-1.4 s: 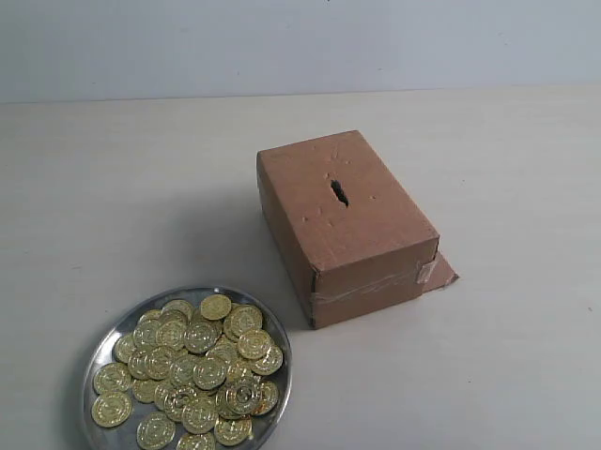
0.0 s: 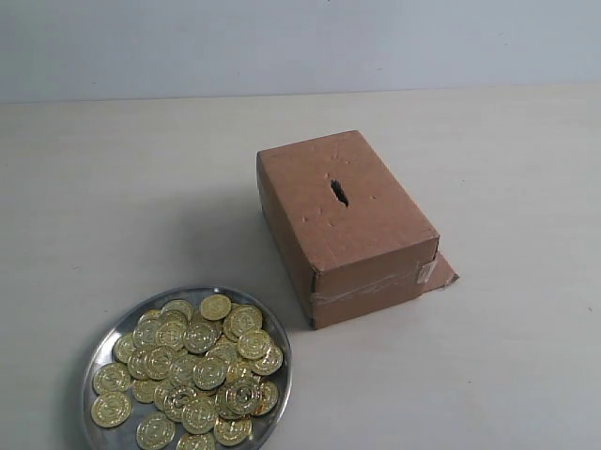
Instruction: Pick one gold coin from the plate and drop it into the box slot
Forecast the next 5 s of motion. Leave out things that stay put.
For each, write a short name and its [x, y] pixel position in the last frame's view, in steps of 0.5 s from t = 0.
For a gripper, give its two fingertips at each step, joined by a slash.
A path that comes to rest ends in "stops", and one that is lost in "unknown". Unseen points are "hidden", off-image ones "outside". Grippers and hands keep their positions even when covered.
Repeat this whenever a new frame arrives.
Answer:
robot's left gripper: outside [35, 206]/[35, 207] [188, 266]/[188, 266] [224, 300]/[224, 301] [275, 364]/[214, 391] [280, 373]/[216, 400] [280, 375]/[221, 400] [280, 375]/[221, 400] [279, 380]/[219, 404] [272, 381]/[229, 399] [276, 379]/[227, 399]
robot's right gripper: outside [564, 119]/[564, 119] [466, 221]/[466, 221] [461, 231]/[461, 230] stops

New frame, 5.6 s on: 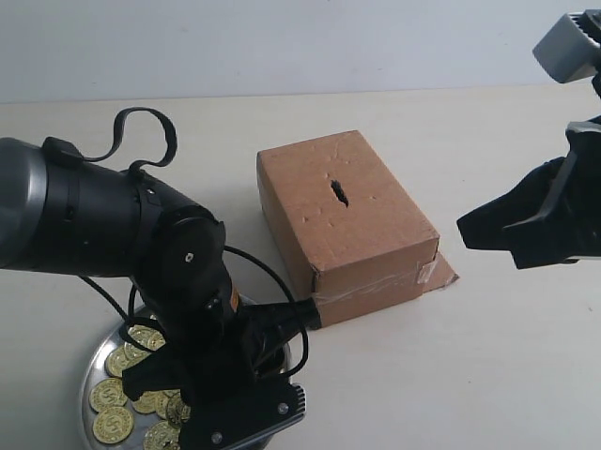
robot's left gripper: [275, 379]/[229, 398] [275, 379]/[229, 398] [274, 379]/[229, 398] [277, 373]/[228, 393] [283, 393]/[233, 411] [273, 398]/[223, 416] [276, 391]/[227, 409] [275, 390]/[232, 406] [277, 385]/[234, 401] [279, 341]/[243, 374] [239, 291]/[218, 335]
robot's right gripper: [461, 233]/[462, 233] [461, 233]/[462, 233] [461, 233]/[462, 233] [461, 233]/[462, 233] [461, 233]/[462, 233] [461, 234]/[462, 233] [461, 234]/[462, 233] [461, 234]/[462, 233] [461, 234]/[462, 233] [451, 233]/[452, 233] [323, 266]/[323, 266]

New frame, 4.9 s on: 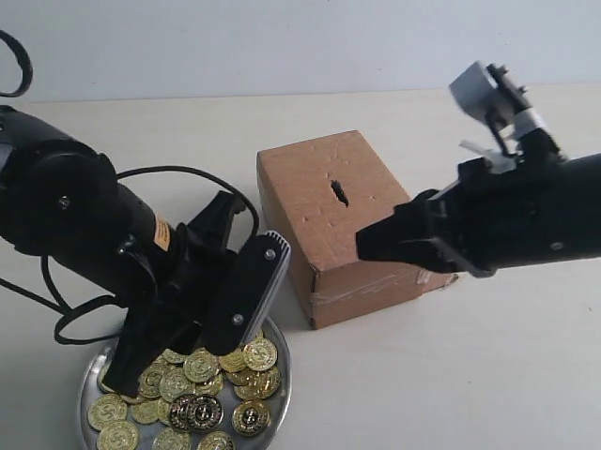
gold coin: hidden [205, 307] [212, 301] [218, 294] [221, 292] [227, 289] [242, 279] [283, 231] [338, 158] [334, 173] [334, 180]
robot's left gripper: [241, 296]/[218, 339] [237, 294]/[218, 340] [231, 281]/[216, 327] [231, 272]/[219, 319] [237, 267]/[225, 315] [237, 268]/[226, 314] [229, 279]/[216, 324] [185, 230]/[179, 275] [153, 188]/[161, 234] [128, 191]/[144, 236] [128, 193]/[143, 239]
robot's right gripper: [351, 250]/[352, 250] [264, 316]/[264, 316] [233, 306]/[255, 305] [224, 292]/[248, 292] [225, 295]/[242, 296] [231, 296]/[233, 296] [233, 295]/[235, 295] [278, 241]/[279, 241] [348, 140]/[349, 140] [344, 161]/[345, 161] [337, 165]/[338, 165]

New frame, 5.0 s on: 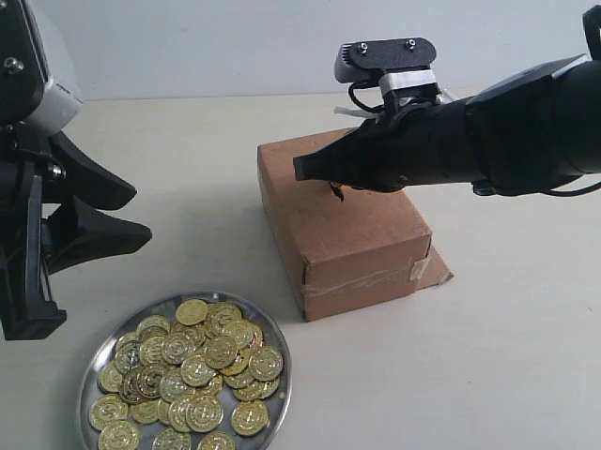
robot's left gripper: [128, 193]/[143, 239] [128, 193]/[143, 239] [99, 104]/[100, 105] outside outside [1, 308]/[2, 309] [4, 313]/[5, 313] stops
robot's right gripper: [336, 166]/[338, 166] [329, 173]/[342, 171] [359, 58]/[361, 58] outside outside outside outside outside outside outside outside

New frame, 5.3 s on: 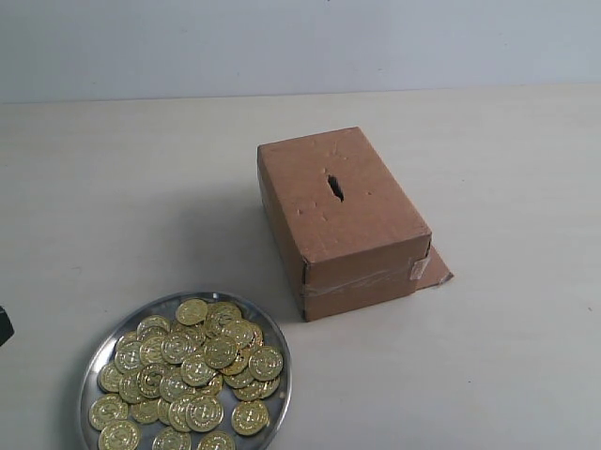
robot's left gripper: [5, 314]/[6, 315] [5, 314]/[6, 315] [0, 311]/[1, 311] outside outside outside outside outside stops

